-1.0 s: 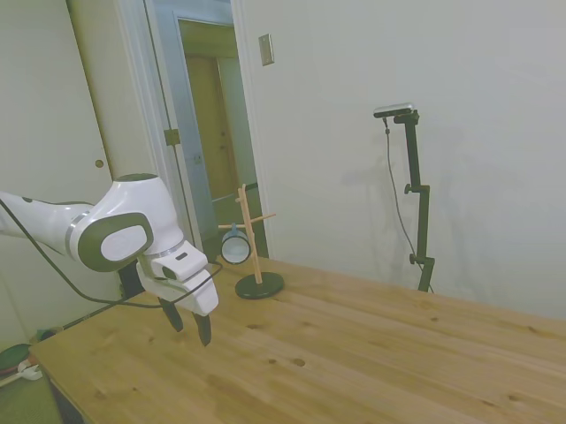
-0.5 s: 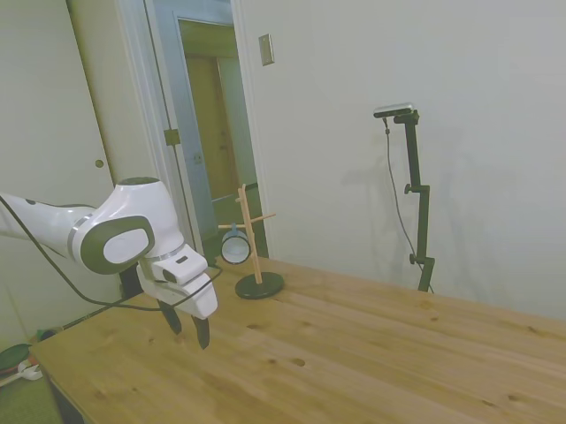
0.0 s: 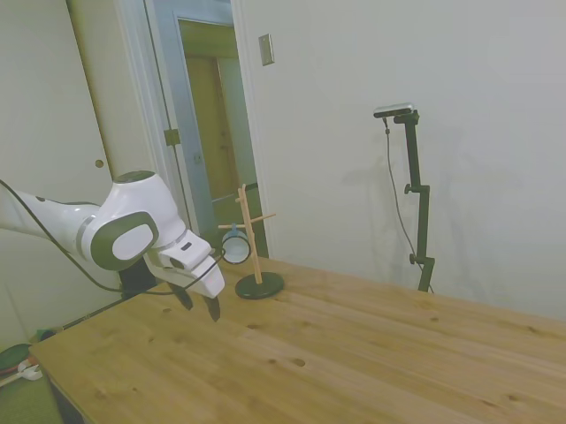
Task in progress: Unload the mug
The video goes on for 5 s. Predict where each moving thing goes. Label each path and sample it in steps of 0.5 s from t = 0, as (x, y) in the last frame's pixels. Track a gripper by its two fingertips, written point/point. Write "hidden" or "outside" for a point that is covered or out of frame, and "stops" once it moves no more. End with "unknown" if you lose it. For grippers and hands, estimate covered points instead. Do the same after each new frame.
gripper: (217, 317)/(193, 306) (230, 281)/(204, 275) (234, 263)/(208, 260) (233, 267)/(208, 264) (231, 260)/(205, 258) (237, 254)/(210, 254) (239, 250)/(214, 252) (240, 252)/(216, 254) (233, 251)/(221, 252) (226, 251)/(225, 251) (226, 250)/(226, 250)

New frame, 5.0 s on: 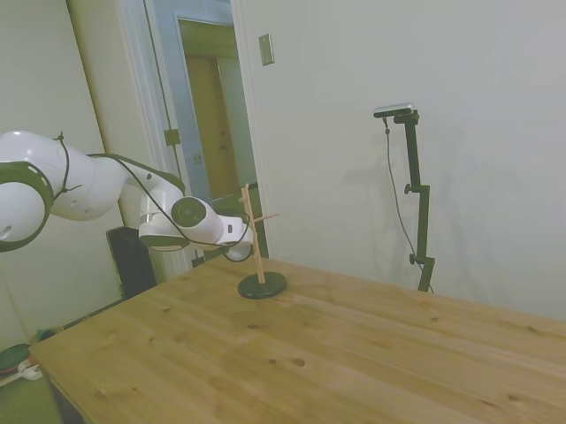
blue enamel mug: (238, 244) (227, 244) (215, 245) (210, 254) (212, 275) (214, 296) (224, 309) (232, 320) stops
gripper: (226, 250)/(226, 250) (221, 247)/(221, 247) (208, 250)/(208, 250) (196, 253)/(196, 253) (190, 271)/(190, 271) (199, 293)/(199, 293) (208, 308)/(208, 308) (220, 317)/(220, 317) (222, 319)/(222, 319) (226, 318)/(218, 317) (232, 318)/(212, 314)

